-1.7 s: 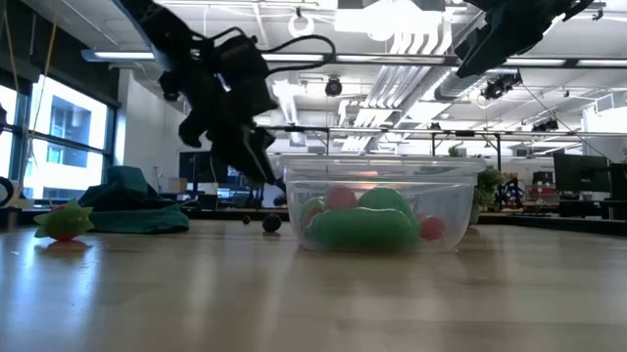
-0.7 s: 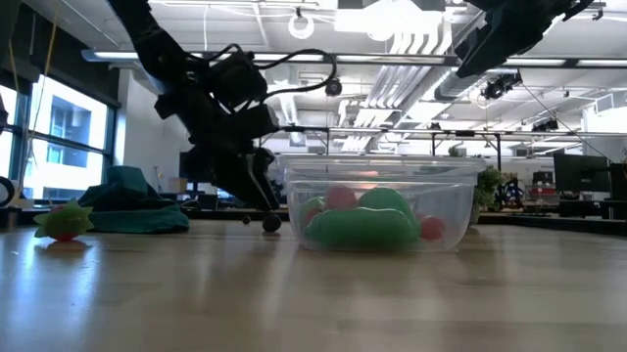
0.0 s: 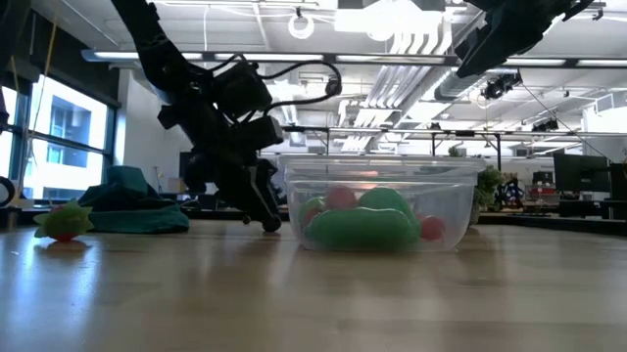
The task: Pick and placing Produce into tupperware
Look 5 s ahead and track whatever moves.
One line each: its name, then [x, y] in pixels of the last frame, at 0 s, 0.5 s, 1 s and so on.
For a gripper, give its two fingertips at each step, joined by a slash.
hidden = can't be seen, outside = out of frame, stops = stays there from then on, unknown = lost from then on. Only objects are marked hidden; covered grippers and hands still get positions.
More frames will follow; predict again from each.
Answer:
dark round toy fruit: [271, 223] [271, 223] [271, 223] [271, 223] [271, 223] [274, 202] [278, 168] [321, 114] [355, 143] [365, 176] [364, 187]
robot's left gripper: [282, 219]/[275, 222] [282, 219]/[275, 222] [278, 222]/[271, 226] [280, 222]/[272, 226] [280, 221]/[274, 224] [280, 222]/[275, 224] [294, 171]/[291, 173] [331, 97]/[328, 98] [371, 137]/[365, 138] [374, 177]/[368, 177] [373, 184]/[364, 185]

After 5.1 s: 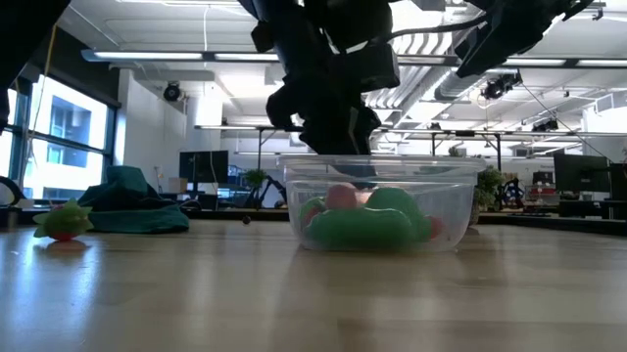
robot's left gripper: [373, 183]/[364, 184] [348, 123]/[344, 121] [290, 125]/[286, 123] [259, 177]/[259, 178] [245, 200]/[245, 202] [246, 215]/[247, 216] stops

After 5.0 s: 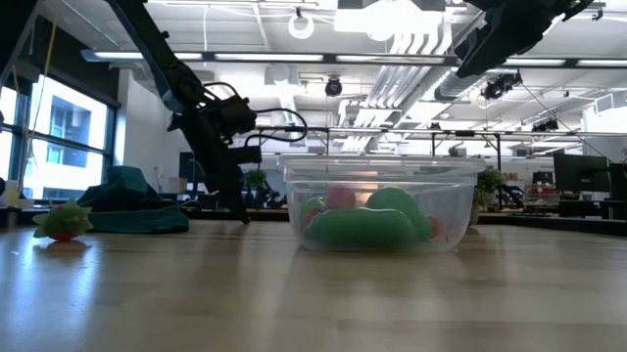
small dark berry: [246, 220] [246, 220] [246, 220] [254, 202] [264, 178] [284, 141] [320, 96] [351, 110] [368, 152] stops
robot's left gripper: [246, 217]/[247, 219] [247, 221]/[247, 222] [248, 221]/[248, 222] [248, 221]/[249, 221] [254, 208]/[255, 208] [285, 136]/[285, 136] [328, 86]/[328, 85] [356, 106]/[355, 105] [368, 168]/[366, 167] [374, 185]/[372, 184] [369, 180]/[364, 178]

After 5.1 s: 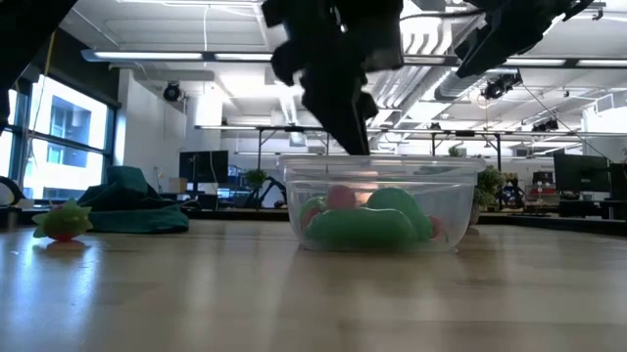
toy strawberry with green leaves: [64, 221] [64, 221] [64, 221] [64, 221] [64, 221] [64, 221] [65, 221] [69, 221] [72, 220] [72, 220] [139, 158]
robot's left gripper: [365, 161]/[360, 158] [325, 101]/[320, 96] [257, 99]/[250, 95] [130, 147]/[116, 141] [89, 182]/[75, 176] [94, 201]/[66, 192] [88, 224]/[56, 217] [87, 237]/[52, 232] [77, 238]/[51, 233] [74, 238]/[53, 234] [96, 234]/[78, 231]

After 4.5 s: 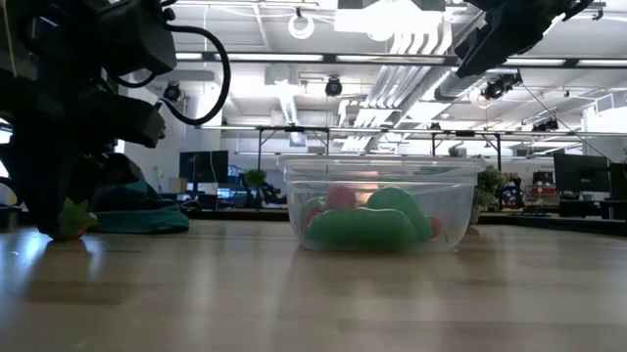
toy strawberry with green leaves: [72, 220] [139, 158] [206, 97] [280, 74] [342, 124] [359, 169] [356, 180] [355, 189] stops
robot's left gripper: [74, 238]/[53, 234] [96, 234]/[78, 231] [199, 145]/[192, 140] [291, 66]/[289, 62] [353, 150]/[347, 147] [364, 184]/[357, 183] [364, 185]/[355, 183] [360, 157]/[349, 151] [303, 98]/[292, 88] [197, 27]/[179, 18] outside

